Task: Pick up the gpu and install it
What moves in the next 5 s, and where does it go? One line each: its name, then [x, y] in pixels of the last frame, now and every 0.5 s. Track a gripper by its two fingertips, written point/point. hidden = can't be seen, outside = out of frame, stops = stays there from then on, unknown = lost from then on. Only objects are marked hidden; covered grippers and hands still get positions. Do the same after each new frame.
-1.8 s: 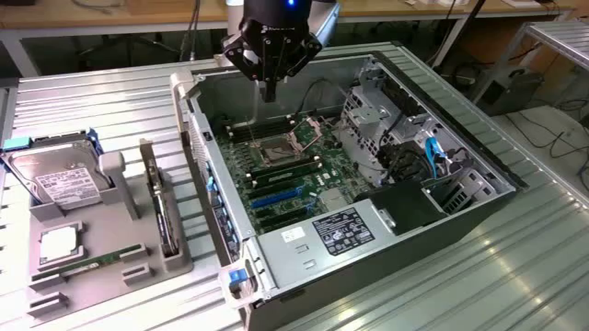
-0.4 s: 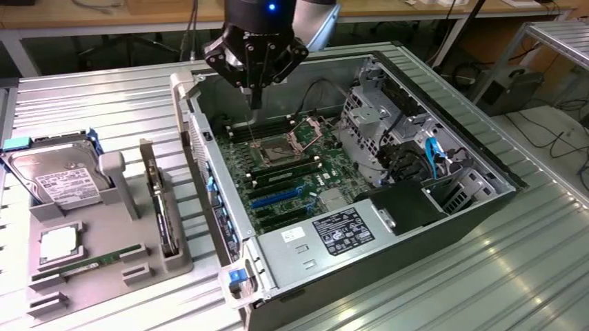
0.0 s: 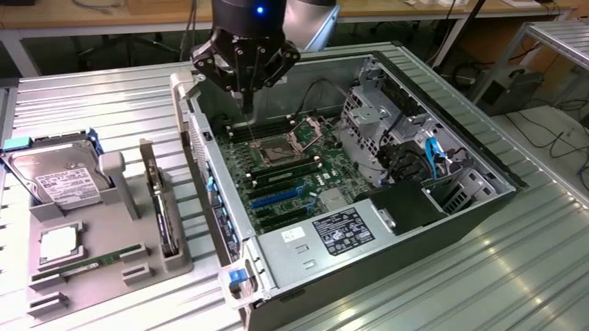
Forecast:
gripper: [247, 109]/[246, 109] [229, 118]/[228, 118] [216, 126]/[215, 126] [194, 137]/[194, 138] [176, 148]/[175, 148] [158, 159]/[157, 159] [148, 167]/[148, 167] [148, 167]/[148, 167] [148, 167]/[148, 167] [153, 166]/[142, 168] [162, 166]/[134, 171]

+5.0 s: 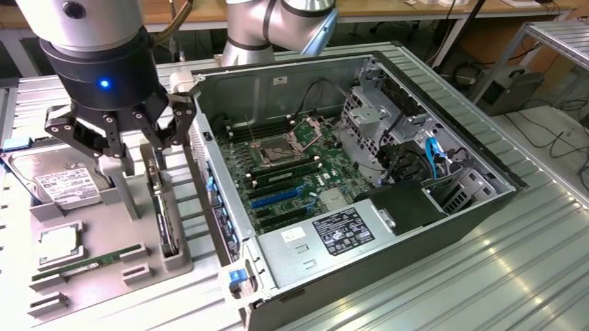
gripper: [162, 166]/[134, 171] [164, 171]/[136, 176] [165, 176]/[138, 182] [167, 181]/[140, 186] [168, 185]/[141, 191] [169, 190]/[143, 195] [169, 195]/[144, 200] [170, 200]/[146, 206] [171, 204]/[147, 209] stops

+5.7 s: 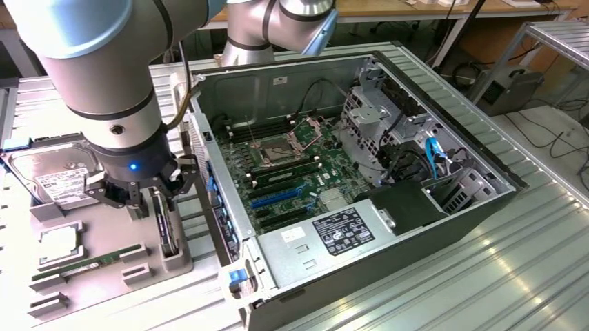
graphics card: [161, 204] [161, 204] [161, 204] [161, 204] [160, 204] [160, 204] [159, 204] [159, 204] [159, 202] [156, 198] [154, 192]
gripper: [171, 208]/[148, 213] [171, 207]/[148, 213] [172, 208]/[149, 213] [172, 208]/[149, 214] [167, 210]/[154, 213] [166, 210]/[155, 213] [166, 210]/[155, 213] [166, 210]/[155, 213] [166, 209]/[154, 212] [165, 205]/[153, 208] [161, 195]/[149, 198]

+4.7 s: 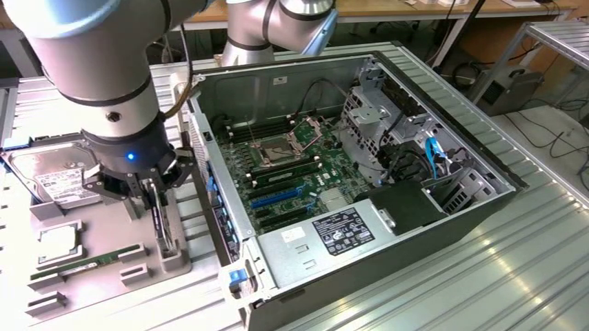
graphics card: [156, 197] [153, 190] [150, 182] [147, 174] [144, 166] [141, 157] [149, 146] [173, 133] [197, 121] [221, 109] [241, 110]
gripper: [163, 201]/[151, 204] [160, 192]/[148, 195] [157, 182]/[144, 185] [154, 173]/[140, 176] [151, 164]/[137, 168] [149, 155]/[134, 158] [152, 143]/[135, 146] [174, 121]/[157, 124] [199, 105]/[183, 108] [228, 100]/[213, 102] [252, 99]/[237, 102]

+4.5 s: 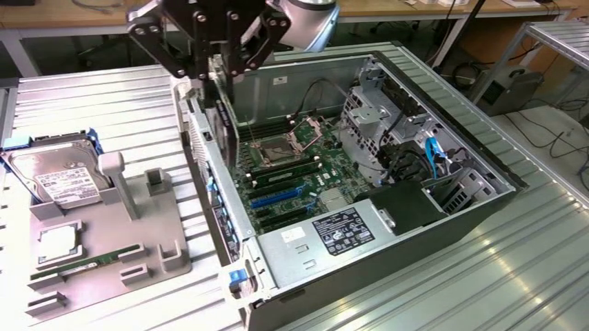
graphics card: [221, 109] [241, 110] [260, 111] [280, 113] [297, 114] [308, 113] [314, 113] stops
gripper: [228, 100]/[213, 102] [252, 99]/[237, 102] [273, 103]/[260, 105] [290, 104]/[277, 106] [304, 105]/[292, 107] [321, 107]/[310, 108] stops

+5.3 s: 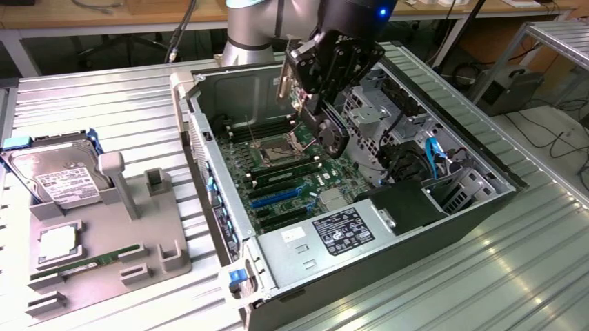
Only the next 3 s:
gripper: [323, 108]/[314, 110] [323, 108]/[314, 111] [322, 109]/[314, 113] [321, 112]/[314, 117] [319, 115]/[313, 120] stops

